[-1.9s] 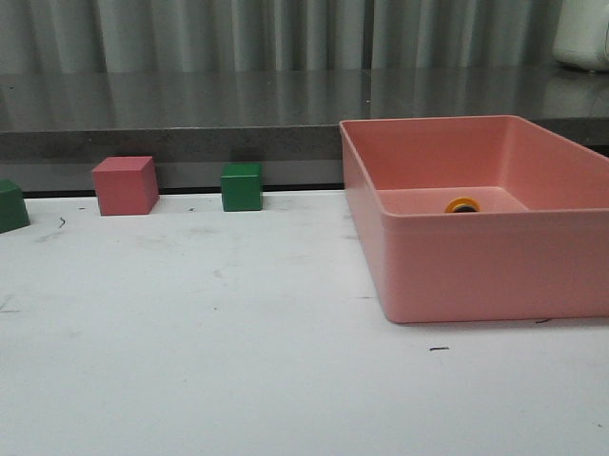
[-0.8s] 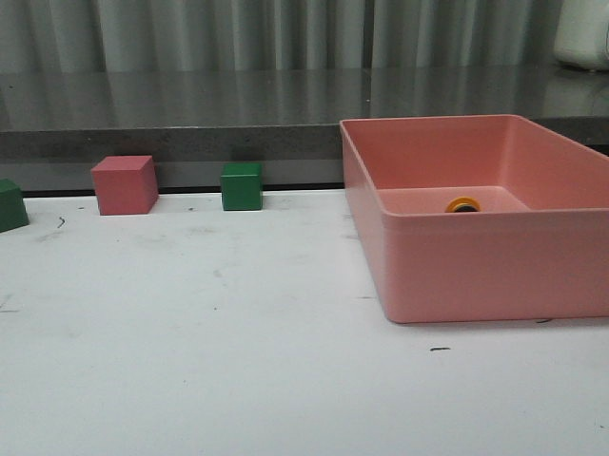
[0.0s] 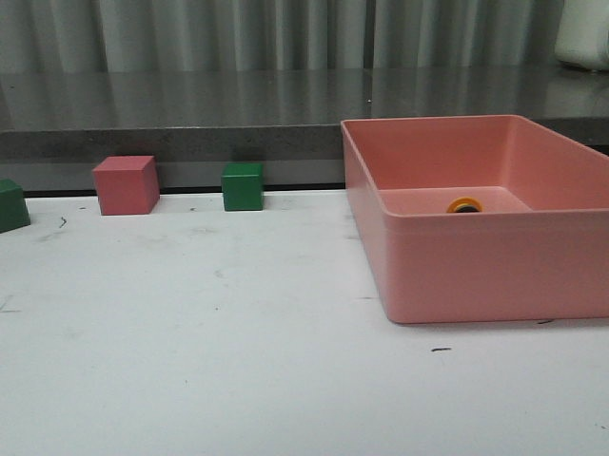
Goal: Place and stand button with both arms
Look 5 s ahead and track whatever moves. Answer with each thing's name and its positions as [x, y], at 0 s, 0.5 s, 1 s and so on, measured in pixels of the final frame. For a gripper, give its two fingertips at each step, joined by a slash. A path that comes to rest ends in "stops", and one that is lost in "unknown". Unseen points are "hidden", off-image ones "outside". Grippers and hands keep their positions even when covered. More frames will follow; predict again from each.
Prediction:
yellow-capped push button: [468, 229] [468, 229] [468, 229] [468, 229] [469, 229] [472, 228] [474, 228] [472, 128] [285, 76] [179, 195] [151, 281]
robot's right gripper: outside outside [570, 61]/outside [448, 149]/[514, 160] [442, 207]/[504, 216] [436, 238]/[498, 244] [447, 242]/[482, 245] [450, 138]/[487, 142] [249, 59]/[292, 65] [96, 210]/[146, 209] [124, 307]/[170, 304]

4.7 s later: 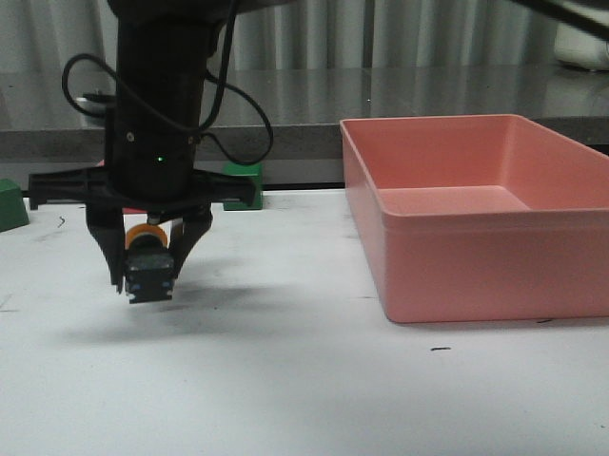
yellow-capped push button: [148, 264] [153, 294] stops
robot's left gripper: outside outside outside outside outside outside outside outside outside [27, 134]/[114, 127] [91, 243]/[181, 227]
robot's right gripper: [115, 274]/[162, 272] [125, 312]/[171, 308] [79, 195]/[141, 196] [111, 57]/[111, 57] outside outside outside stops

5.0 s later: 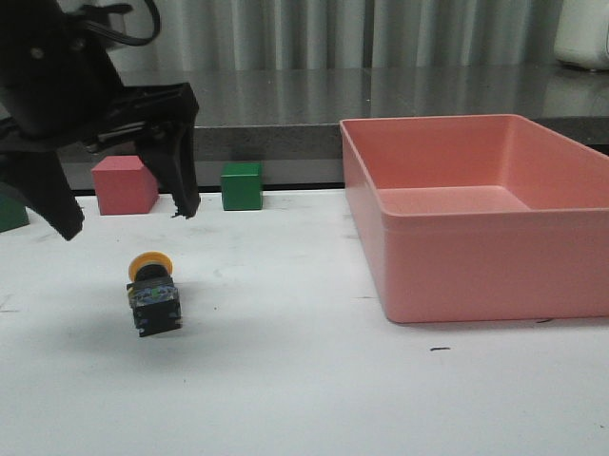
yellow-capped push button: [153, 294] [153, 294] [153, 294] [158, 282] [165, 220] [147, 190] [116, 190] [113, 251] [116, 266] stops
robot's left gripper: [89, 240]/[179, 223] [114, 310]/[201, 298] [114, 322]/[191, 310] [142, 299]/[182, 293] [156, 227]/[191, 226] [144, 203]/[178, 204] [118, 208]/[149, 216] [117, 282]/[147, 293] [117, 290]/[153, 304] [106, 170]/[167, 186] outside/[8, 37]

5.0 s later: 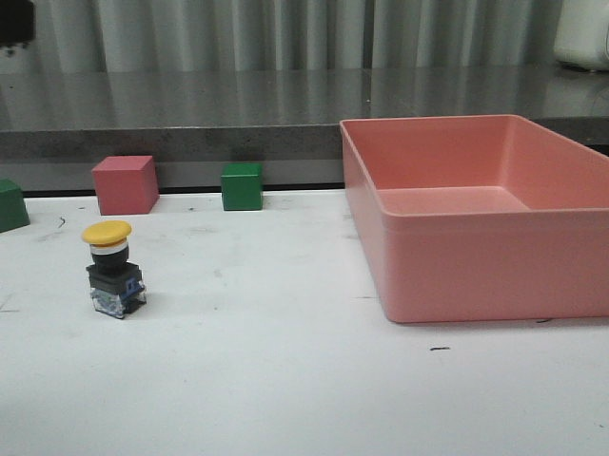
robot's left gripper: outside/[22, 43] outside stops

